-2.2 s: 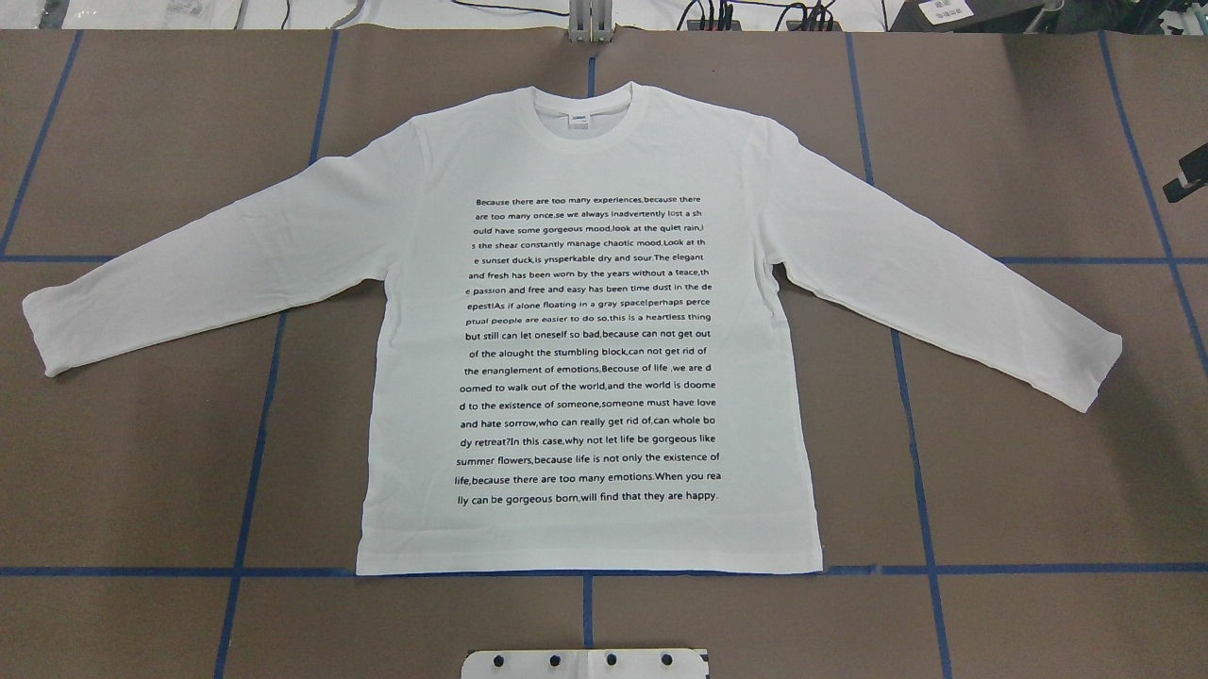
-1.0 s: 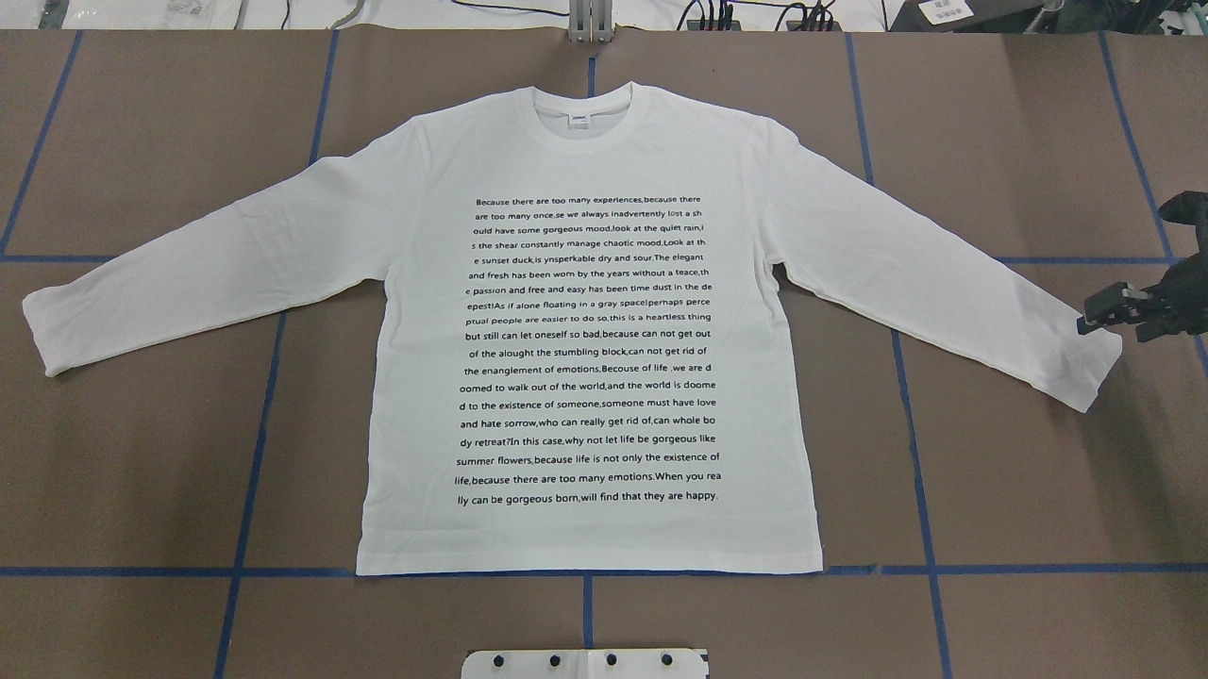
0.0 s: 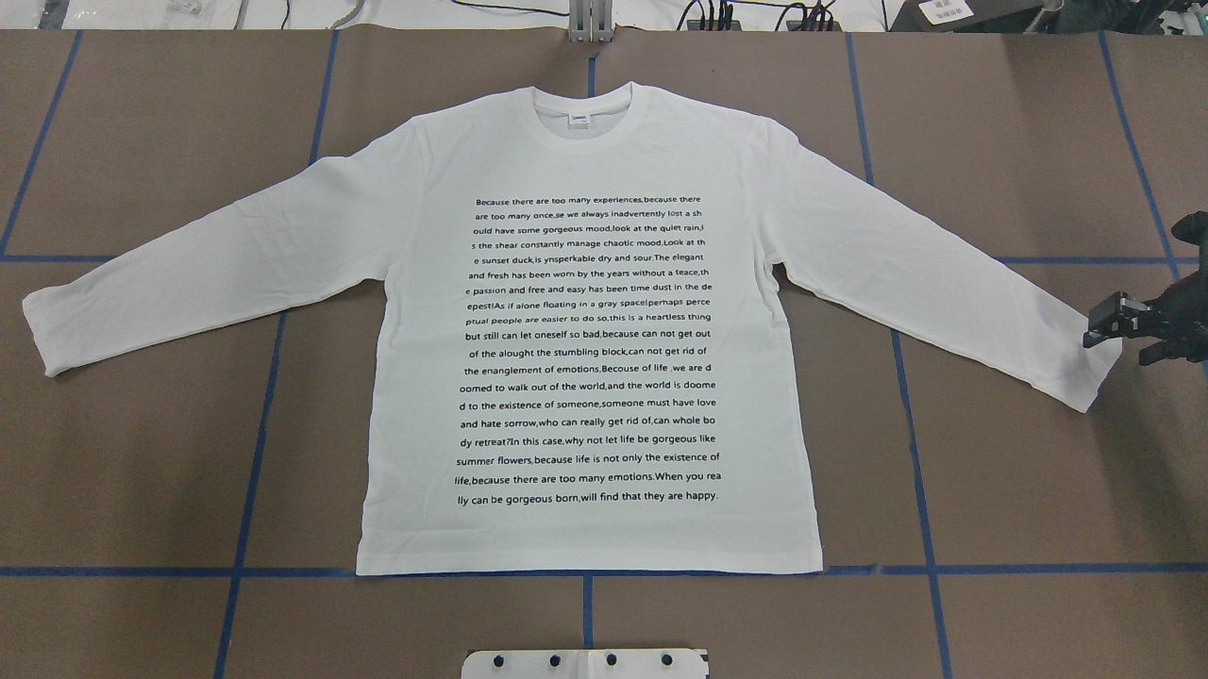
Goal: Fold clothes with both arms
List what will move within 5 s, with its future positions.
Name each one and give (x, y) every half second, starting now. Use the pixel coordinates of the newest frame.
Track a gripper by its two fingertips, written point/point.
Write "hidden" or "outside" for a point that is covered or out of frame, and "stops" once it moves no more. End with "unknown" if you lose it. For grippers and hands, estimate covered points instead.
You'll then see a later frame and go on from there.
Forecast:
white long-sleeved printed shirt: (583, 324) (583, 324) (583, 324) (578, 324) (562, 324) (541, 328) (532, 331) stops
robot's right gripper: (1086, 342)/(1138, 358) (1087, 344)/(1128, 356) (1099, 345)/(1102, 346) (1075, 304)/(1076, 304) (867, 221)/(868, 222) (579, 148)/(580, 149) (430, 213)/(430, 213) (387, 240)/(388, 241) (373, 239)/(389, 249) (345, 202)/(404, 247) (430, 161)/(489, 215)

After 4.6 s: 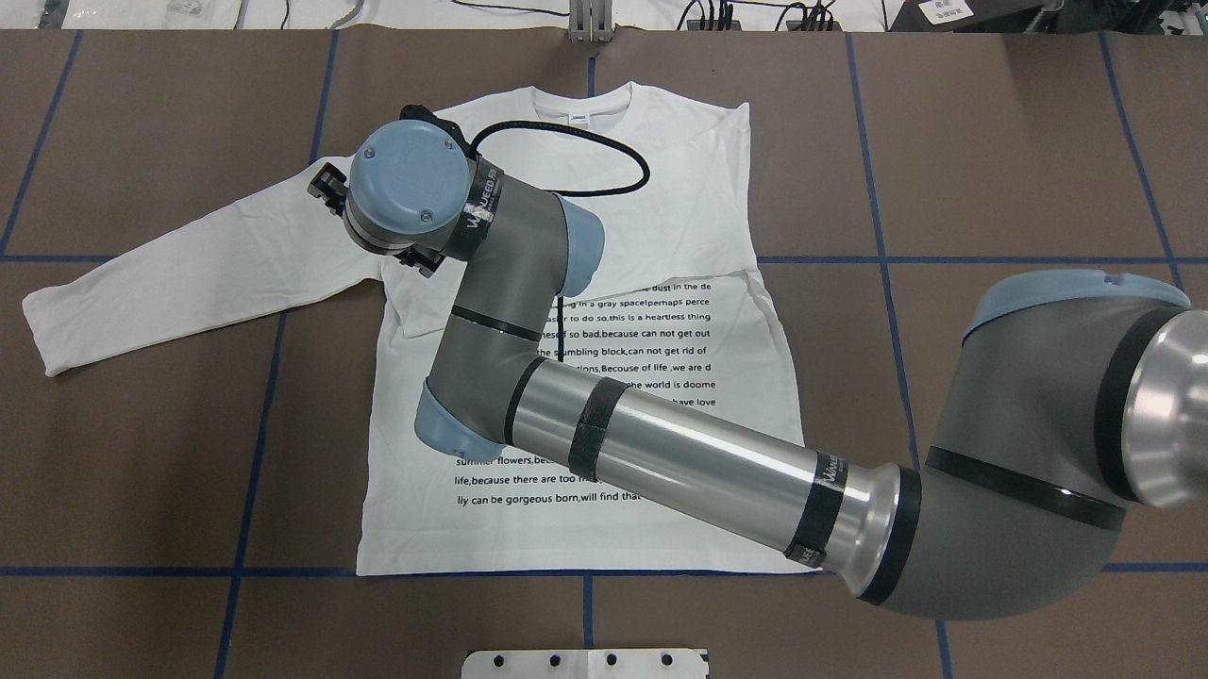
white long-sleeved printed shirt: (528, 334) (528, 334) (528, 334) (528, 334) (530, 333) (533, 332) (548, 330) (572, 334) (587, 339) stops
robot's left gripper: outside outside (1, 307)/(46, 311) (16, 318)/(55, 321) (44, 314)/(49, 314) (84, 282)/(85, 282) (198, 234)/(199, 234) (501, 246)/(502, 245) (724, 218)/(725, 217) (757, 238)/(771, 229) (729, 256)/(794, 208)
robot's right gripper: (355, 186)/(418, 237) (450, 156)/(508, 211) (486, 162)/(542, 215) (491, 164)/(547, 217) (496, 162)/(551, 215) (665, 150)/(720, 202) (951, 159)/(1010, 191) (1044, 184)/(1104, 208) (1054, 191)/(1115, 214) (1067, 207)/(1127, 229) (1000, 229)/(1059, 256)

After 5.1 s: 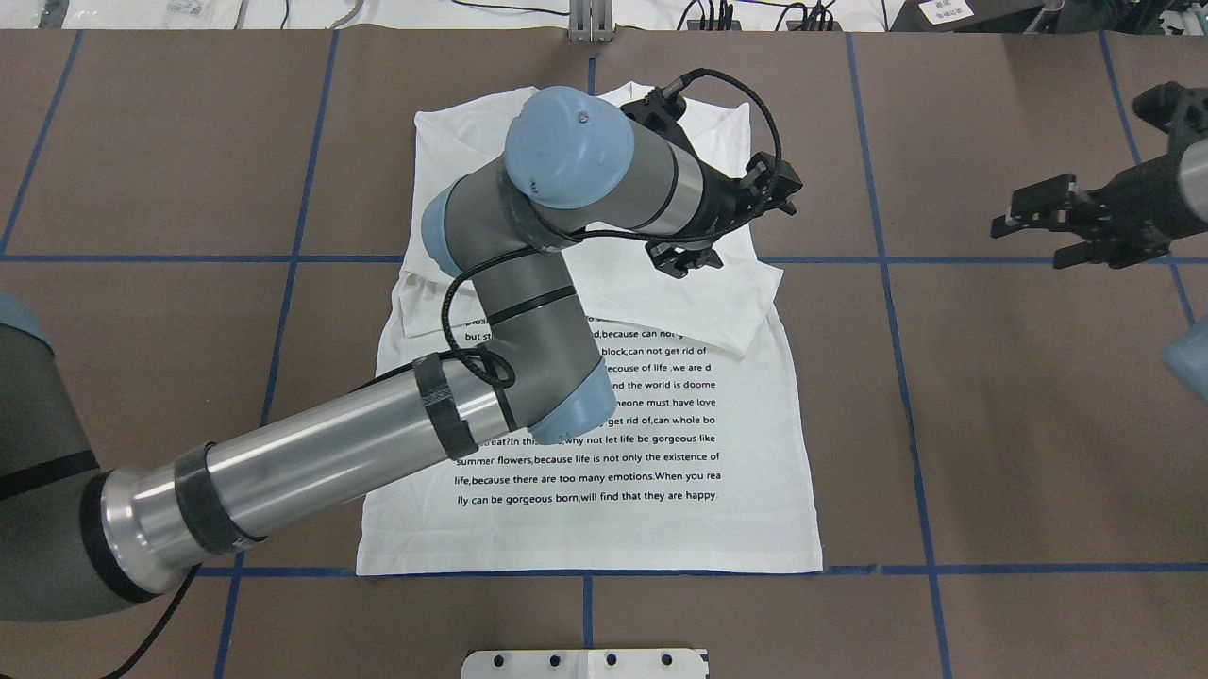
robot's left gripper: (717, 260)/(783, 213) (594, 300)/(655, 259) (558, 297)/(617, 259) (548, 301)/(606, 264) (547, 302)/(605, 266) (524, 315)/(582, 279) (431, 464)/(492, 434) (360, 559)/(415, 535) (348, 579)/(401, 558) (365, 580)/(382, 573) (388, 593)/(388, 593)
robot's right gripper: (980, 235)/(1038, 264) (800, 366)/(861, 410) (761, 502)/(824, 546) (771, 538)/(829, 578) (790, 548)/(816, 566) (804, 563)/(806, 565) (806, 553)/(808, 554) (801, 549)/(803, 550) (798, 549)/(801, 551) (799, 550)/(801, 551) (802, 561)/(804, 563)

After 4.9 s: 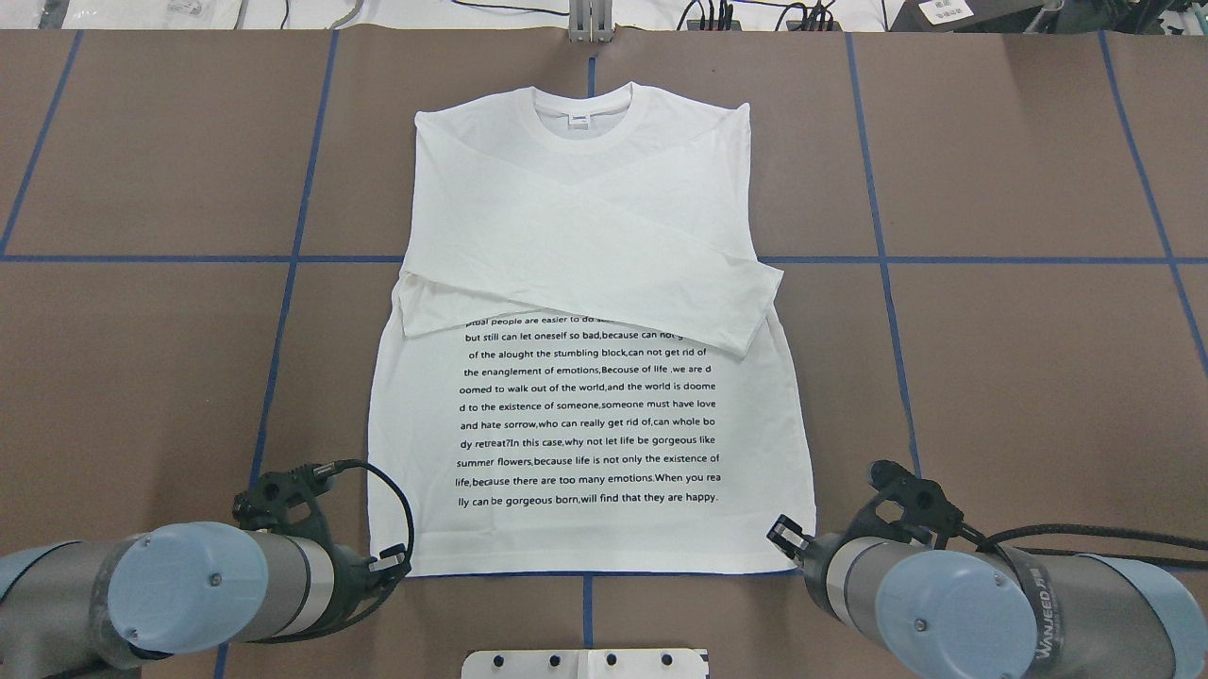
white long-sleeved printed shirt: (587, 341) (597, 390) (595, 358) (593, 312) (593, 269) (594, 254) (595, 246) (588, 236) (577, 227) (567, 222) (567, 222)
robot's left gripper: (384, 584)/(384, 584) (409, 653)/(410, 652) (400, 516)/(400, 515) (407, 332)/(408, 331) (399, 219)/(399, 219) (405, 183)/(405, 183) (416, 167)/(417, 167) (400, 151)/(400, 151) (387, 135)/(387, 135) (366, 134)/(366, 133) (360, 140)/(360, 140)
robot's right gripper: (800, 555)/(802, 556) (830, 612)/(833, 614) (817, 497)/(819, 499) (792, 300)/(794, 302) (791, 195)/(793, 196) (779, 162)/(781, 163) (773, 155)/(775, 156) (765, 150)/(767, 151) (751, 128)/(753, 129) (743, 98)/(745, 99) (744, 119)/(746, 120)

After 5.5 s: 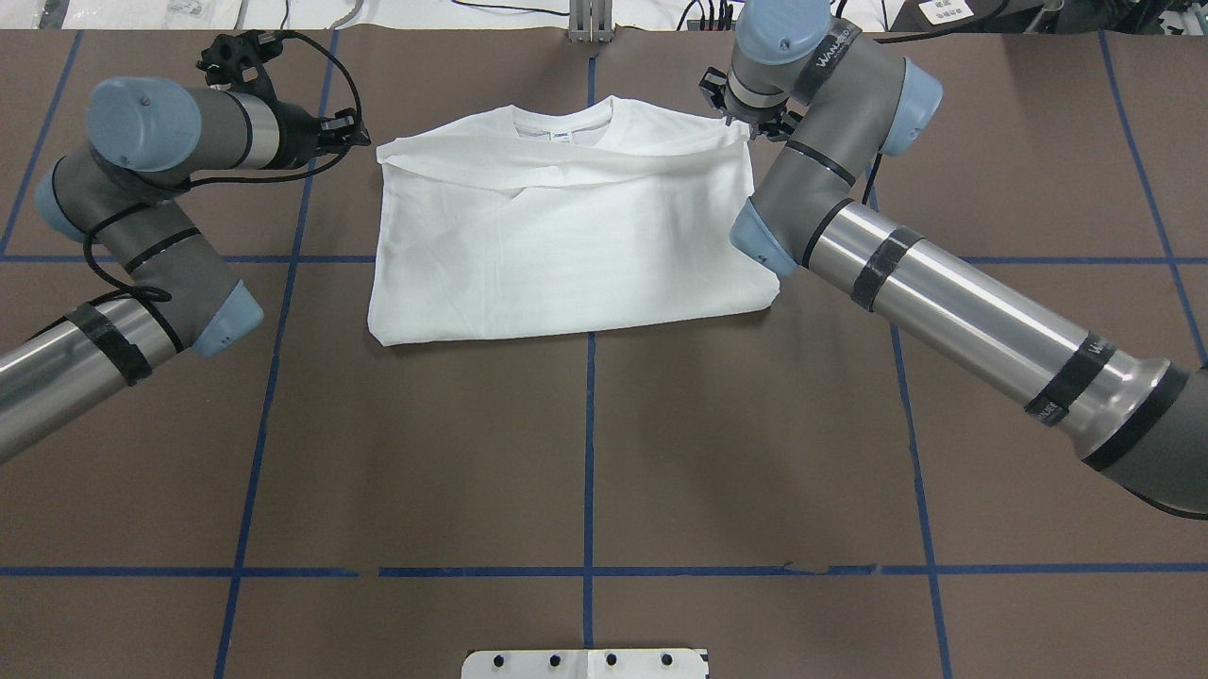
white long-sleeved printed shirt: (570, 223) (570, 223) (570, 223) (570, 223) (577, 227) (605, 255) (703, 366) (736, 429) (748, 456) stops
robot's left gripper: (350, 145)/(368, 139) (347, 145)/(373, 136) (345, 144)/(374, 134) (345, 144)/(374, 134) (344, 145)/(373, 136) (346, 144)/(375, 135) (366, 138)/(395, 128) (429, 195)/(458, 174) (478, 389)/(515, 361) (499, 455)/(540, 426) (511, 445)/(546, 421)
robot's right gripper: (731, 121)/(752, 132) (717, 110)/(761, 138) (729, 208)/(775, 248) (737, 268)/(783, 306) (744, 280)/(761, 295) (778, 310)/(780, 312) (845, 502)/(847, 504) (852, 660)/outside (796, 367)/(867, 434) (800, 261)/(866, 322) (804, 259)/(869, 318)

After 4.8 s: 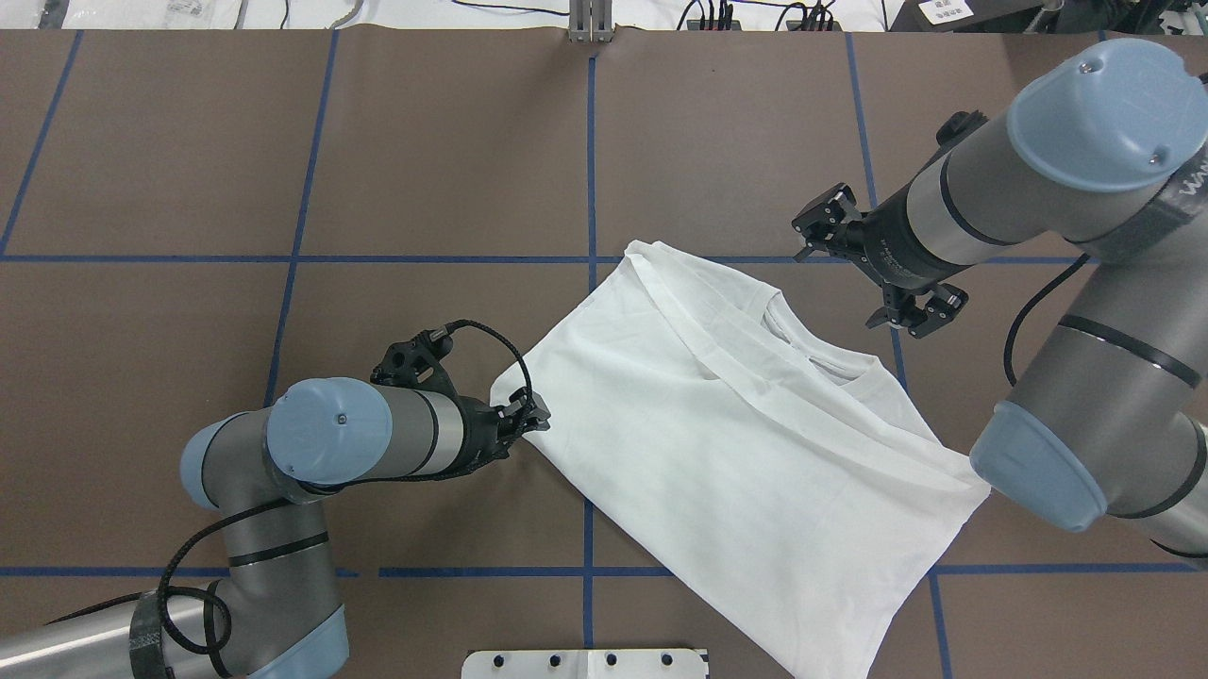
white long-sleeved printed shirt: (748, 456) (748, 456) (731, 443) (678, 389) (614, 322) (592, 294) stops
robot's left gripper: (508, 450)/(547, 423) (512, 438)/(538, 421) (509, 390)/(511, 389) (480, 254)/(482, 253) (486, 155)/(488, 154) (492, 128)/(497, 124) (458, 158)/(486, 140) (439, 170)/(467, 151) stops
robot's right gripper: (802, 259)/(868, 318) (805, 260)/(870, 319) (804, 261)/(869, 320) (799, 267)/(864, 324) (790, 275)/(856, 332) (763, 293)/(829, 346) (697, 343)/(767, 378) (656, 384)/(728, 388) (648, 419)/(717, 410) (718, 417)/(786, 397) (764, 417)/(836, 398)

